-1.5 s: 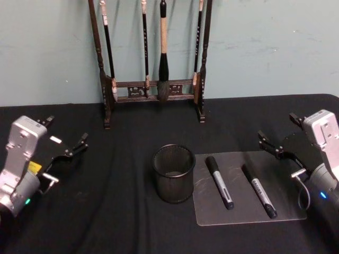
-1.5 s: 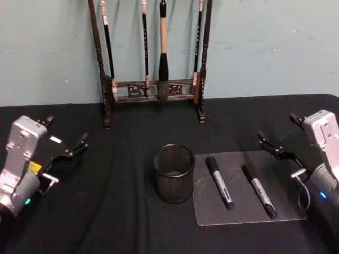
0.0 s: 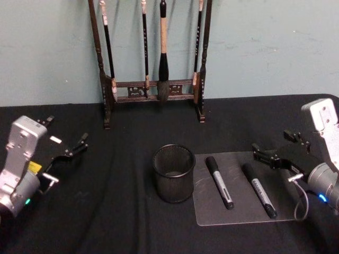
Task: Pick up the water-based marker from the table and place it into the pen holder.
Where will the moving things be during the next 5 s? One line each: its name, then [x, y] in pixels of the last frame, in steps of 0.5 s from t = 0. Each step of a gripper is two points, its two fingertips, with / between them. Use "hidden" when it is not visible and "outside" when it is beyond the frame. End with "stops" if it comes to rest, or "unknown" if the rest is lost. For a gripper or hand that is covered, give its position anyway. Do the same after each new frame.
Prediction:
black and silver marker: [259, 190] [259, 190] [259, 190] [259, 190] [259, 190] [260, 188] [261, 184] [256, 166] [241, 138] [214, 121] [184, 120]
robot's right gripper: [256, 149]/[286, 136] [246, 170]/[274, 159] [243, 179]/[270, 167] [242, 181]/[269, 170] [242, 182]/[269, 171] [250, 178]/[261, 174] [252, 177]/[259, 174] [251, 155]/[258, 152] [237, 121]/[244, 119] [200, 108]/[206, 105] [171, 108]/[177, 104]

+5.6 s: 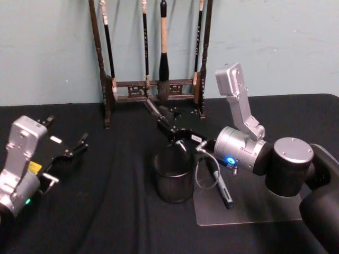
black and silver marker: [167, 128] [163, 133] [163, 133] [168, 163] stops
robot's right gripper: [154, 116]/[160, 112] [150, 122]/[156, 118] [150, 122]/[156, 117] [147, 124]/[159, 114] [142, 128]/[164, 111] [143, 127]/[166, 109] [179, 115]/[205, 102] [199, 128]/[226, 116] [205, 149]/[232, 138] [206, 163]/[233, 151] [206, 169]/[233, 157]

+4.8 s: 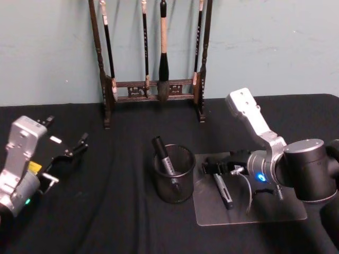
black and silver marker: [220, 183] [220, 183] [220, 183] [220, 183] [223, 182] [226, 181] [224, 159] [219, 130] [185, 116] [161, 125] [162, 127]
robot's right gripper: [206, 167]/[233, 155] [206, 174]/[232, 161] [205, 177]/[231, 164] [206, 177]/[231, 164] [211, 174]/[225, 167] [215, 172]/[222, 168] [215, 157]/[222, 154] [209, 119]/[216, 117] [173, 106]/[180, 102] [148, 115]/[154, 111] [150, 117]/[156, 113]

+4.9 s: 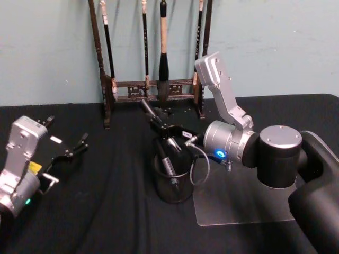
black and silver marker: [162, 127] [162, 127] [167, 150] [169, 160] stops
robot's right gripper: [150, 117]/[156, 113] [149, 117]/[156, 113] [143, 120]/[161, 109] [140, 123]/[165, 107] [140, 123]/[165, 107] [156, 109]/[184, 95] [187, 104]/[216, 90] [208, 121]/[237, 109] [210, 125]/[238, 114] stops

